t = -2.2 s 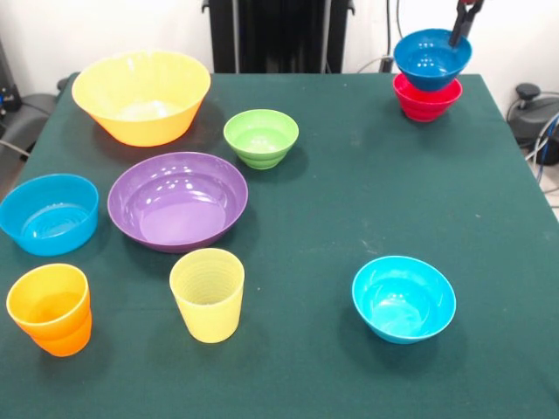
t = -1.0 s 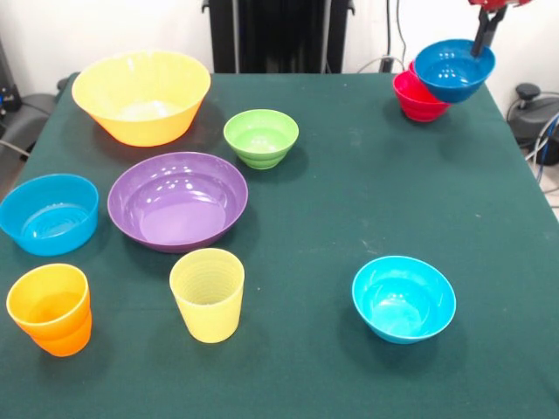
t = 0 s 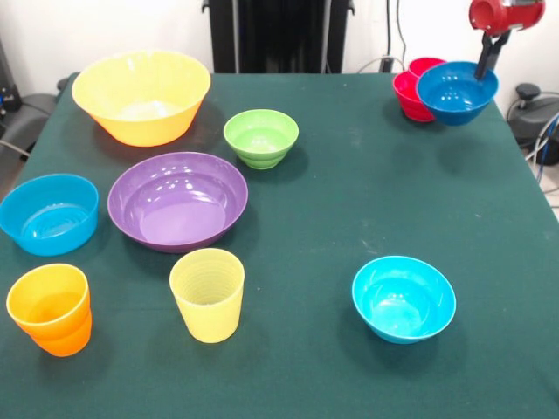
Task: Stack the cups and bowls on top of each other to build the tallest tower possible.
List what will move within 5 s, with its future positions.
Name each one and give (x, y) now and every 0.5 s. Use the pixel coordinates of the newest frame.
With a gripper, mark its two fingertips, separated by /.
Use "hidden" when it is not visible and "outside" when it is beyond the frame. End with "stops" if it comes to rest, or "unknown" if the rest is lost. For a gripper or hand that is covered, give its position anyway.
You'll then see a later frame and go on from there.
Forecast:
dark blue bowl: (457, 93) (458, 100) (443, 116) (430, 127) (427, 133) (427, 138) stops
gripper: (487, 77)/(487, 77) (492, 82)/(492, 82) (467, 103)/(467, 103) (453, 114)/(453, 114) (452, 118)/(452, 118) (460, 120)/(444, 122) (457, 120)/(440, 122) (474, 113)/(454, 115) (515, 64)/(493, 66) (555, 28)/(534, 30) outside/(539, 68)

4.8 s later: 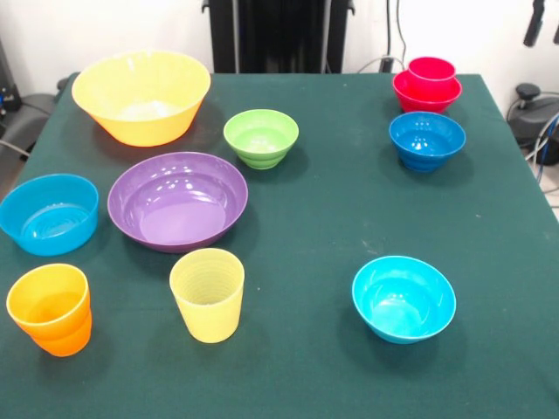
gripper: outside/(540, 48) outside/(533, 100) (545, 125)/(513, 128) (520, 133)/(487, 135) (505, 146)/(470, 149) (494, 157)/(459, 161) (445, 145)/(410, 151) (383, 132)/(347, 136) (379, 122)/(344, 127) (376, 120)/(343, 125) (369, 125)/(337, 131)

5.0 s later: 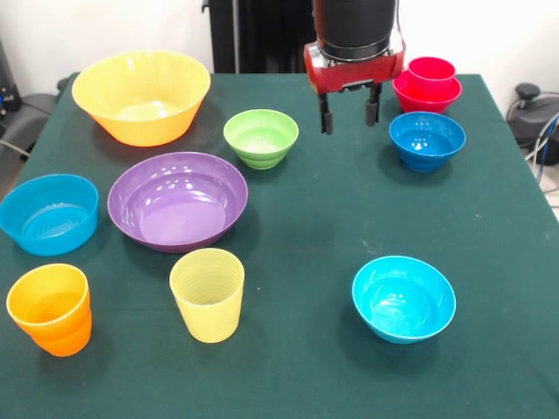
gripper: (370, 125)/(337, 131) (354, 121)/(321, 126) (342, 109)/(308, 113) (333, 128)/(300, 133) (325, 148)/(293, 152) (315, 152)/(283, 156) (309, 147)/(275, 150) (306, 124)/(273, 126) (309, 114)/(277, 117) (312, 107)/(282, 111) (317, 112)/(288, 116)

